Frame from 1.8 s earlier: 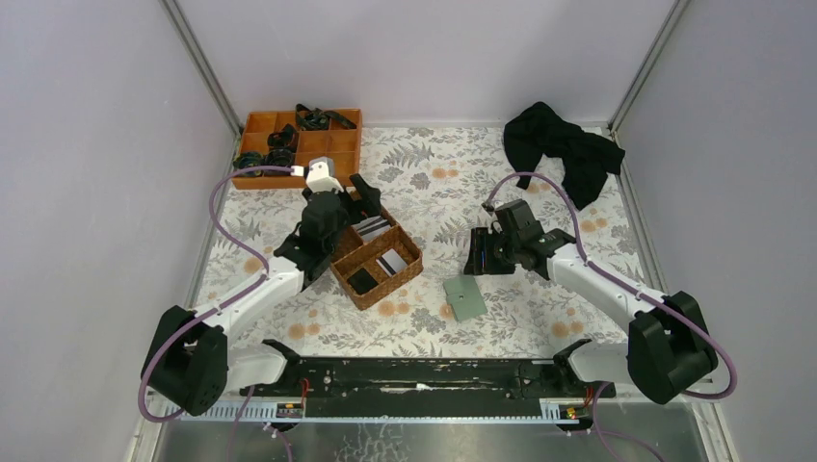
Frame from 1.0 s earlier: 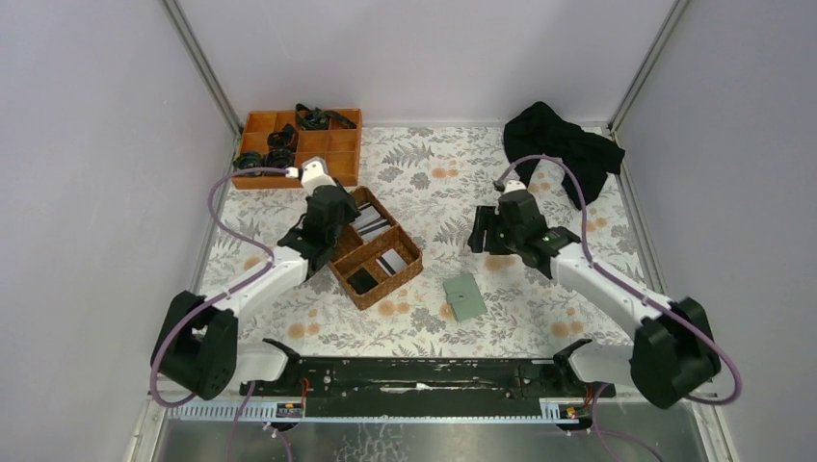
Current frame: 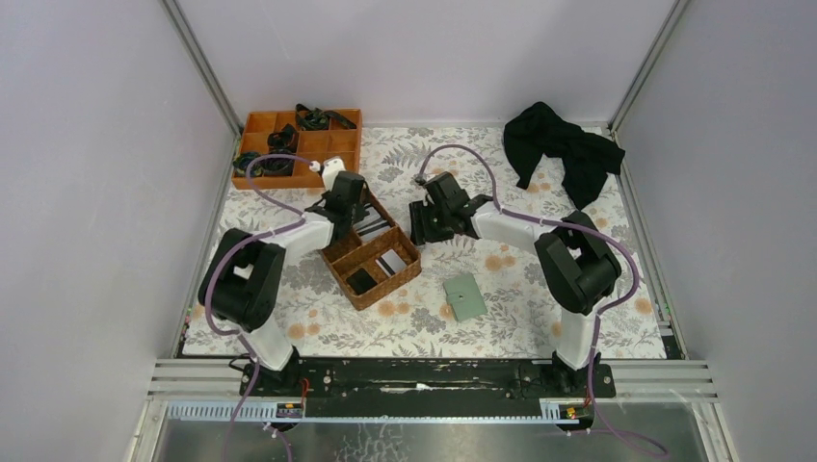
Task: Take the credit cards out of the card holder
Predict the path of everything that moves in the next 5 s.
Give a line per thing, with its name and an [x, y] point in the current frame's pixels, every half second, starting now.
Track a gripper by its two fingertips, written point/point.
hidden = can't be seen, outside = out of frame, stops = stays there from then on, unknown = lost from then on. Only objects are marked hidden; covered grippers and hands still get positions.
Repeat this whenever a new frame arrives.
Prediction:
brown wicker basket: [366, 249] [359, 246] [354, 232] [354, 228] stops
green card holder: [465, 297] [465, 297] [465, 297] [465, 297] [465, 297] [462, 294] [456, 287] stops
robot's left gripper: [355, 209]/[355, 209] [375, 193]/[375, 193] [377, 184]/[383, 182] [347, 184]/[379, 172] [402, 228]/[436, 228] [400, 237]/[434, 236] [403, 238]/[436, 245] [424, 247]/[441, 254] [438, 278]/[452, 292] [439, 276]/[451, 293] [442, 270]/[452, 286]
robot's right gripper: [410, 241]/[426, 237] [407, 258]/[423, 253] [393, 260]/[409, 254] [425, 239]/[450, 231] [453, 295]/[485, 285] [472, 307]/[473, 307] [456, 288]/[457, 288] [456, 273]/[472, 268] [465, 271]/[471, 270] [458, 291]/[463, 290] [456, 294]/[461, 293]

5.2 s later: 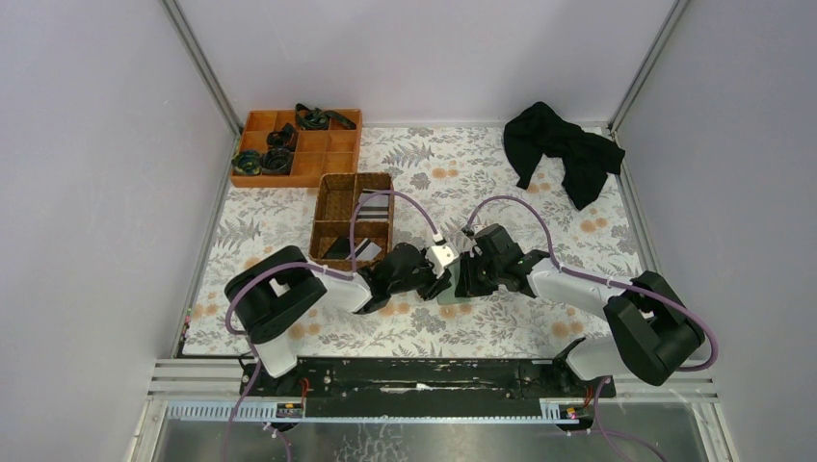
green card holder: [452, 282] [448, 281] [443, 277] [433, 267] [449, 261] [484, 261] [483, 264] [484, 266] [482, 267] [471, 271] [465, 269]
robot's left gripper: [445, 274]/[451, 284] [450, 278]/[450, 278] [433, 261]/[433, 261] [438, 234]/[438, 234] [468, 231]/[468, 231] [497, 228]/[497, 228] [459, 268]/[459, 268] [458, 266]/[458, 266] [457, 265]/[457, 265] [451, 267]/[452, 268] [448, 255]/[450, 256]
robot's right gripper: [456, 294]/[460, 293] [454, 294]/[459, 293] [449, 290]/[451, 290] [454, 286]/[470, 284] [470, 264]/[489, 262] [500, 247]/[521, 248] [496, 263]/[504, 263] [493, 248]/[517, 252] [475, 254]/[495, 256] [460, 272]/[478, 272] [452, 274]/[469, 275]

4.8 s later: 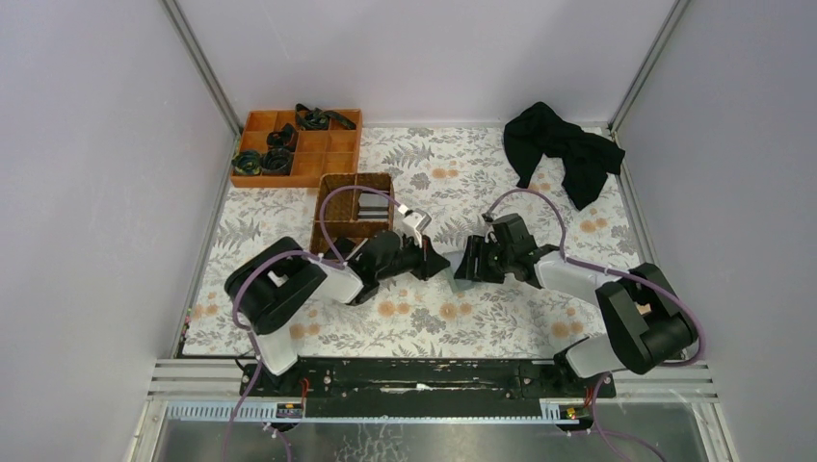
robot's right gripper: [455, 276]/[473, 277] [452, 274]/[469, 275] [456, 264]/[474, 265] [458, 268]/[476, 269] [447, 268]/[461, 270] [475, 253]/[499, 256] [479, 263]/[502, 266] [474, 264]/[495, 267] [471, 262]/[489, 264] [463, 261]/[480, 264] [472, 273]/[477, 274]

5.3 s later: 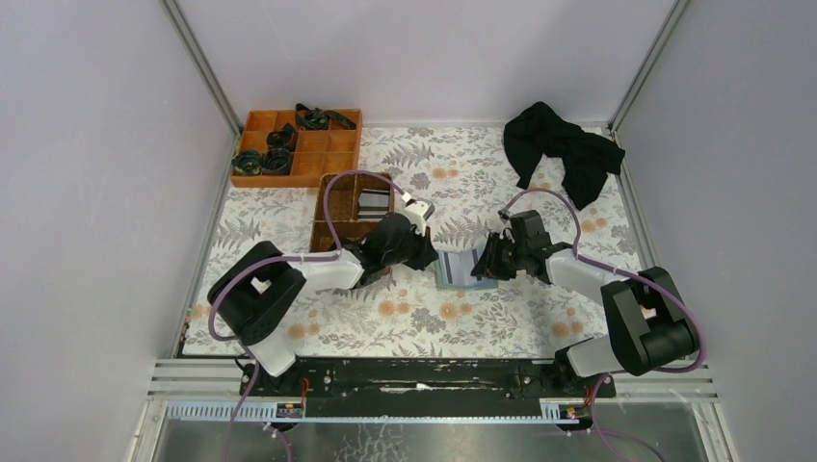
green card holder: [466, 269] [468, 271] [469, 269] [469, 259] [468, 256] [467, 253] [466, 250] [464, 249] [462, 246] [464, 236] [468, 228]
robot's left gripper: [437, 255]/[438, 256] [461, 265]/[462, 266] [456, 269]/[457, 270] [462, 257]/[463, 257] [461, 243]/[474, 248] [464, 244]/[477, 247] [464, 243]/[468, 243] [461, 240]/[463, 240] [461, 240]/[463, 239] [465, 228]/[467, 227] [466, 218]/[466, 218]
robot's right gripper: [472, 273]/[477, 274] [474, 274]/[474, 274] [470, 274]/[470, 274] [471, 264]/[471, 264] [474, 260]/[475, 260] [473, 259]/[473, 259] [469, 256]/[470, 256] [468, 254]/[468, 254] [465, 254]/[465, 254] [463, 244]/[463, 244] [463, 237]/[463, 237]

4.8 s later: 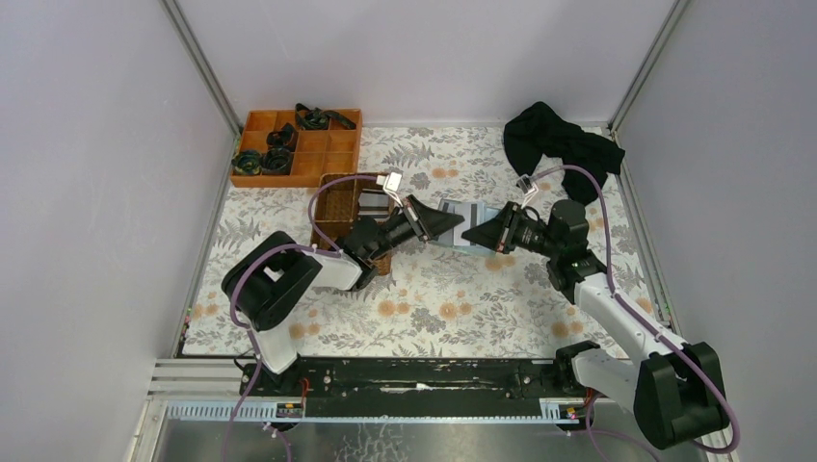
green card holder: [467, 227] [468, 229] [468, 231] [467, 236] [464, 229] [463, 225] [465, 226] [463, 229] [465, 254] stops
robot's left gripper: [466, 219]/[466, 218] [476, 229]/[476, 230] [475, 232]/[475, 232] [468, 225]/[468, 225] [461, 214]/[461, 214] [460, 214]/[460, 214] [453, 213]/[453, 213] [453, 213]/[453, 212] [447, 219]/[447, 219] [448, 218]/[449, 217] [457, 201]/[461, 200]
robot's right gripper: [462, 238]/[462, 238] [458, 247]/[463, 246] [467, 249]/[474, 247] [475, 243]/[478, 243] [475, 241]/[477, 242] [475, 240]/[475, 240] [478, 238]/[478, 238] [477, 239]/[477, 239] [473, 263]/[487, 270] [494, 253]/[495, 253] [469, 291]/[469, 291]

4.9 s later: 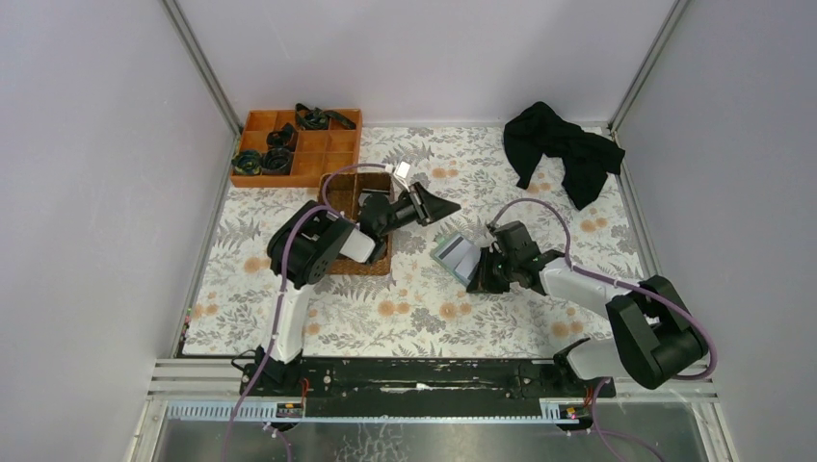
robot's left gripper: [456, 203]/[458, 202] [454, 220]/[461, 219] [449, 232]/[457, 229] [468, 235]/[475, 233] [478, 242]/[484, 240] [448, 242]/[457, 241] [416, 234]/[429, 233] [433, 220]/[464, 225] [429, 222]/[452, 222] [453, 241]/[471, 239] [463, 239]/[476, 235]
robot's right gripper: [468, 289]/[468, 289] [475, 278]/[475, 278] [487, 266]/[487, 266] [496, 252]/[502, 254] [495, 251]/[500, 253] [495, 251]/[500, 253] [494, 251]/[500, 253] [494, 250]/[500, 252] [492, 248]/[498, 250] [490, 246]/[496, 247] [486, 243]/[492, 245]

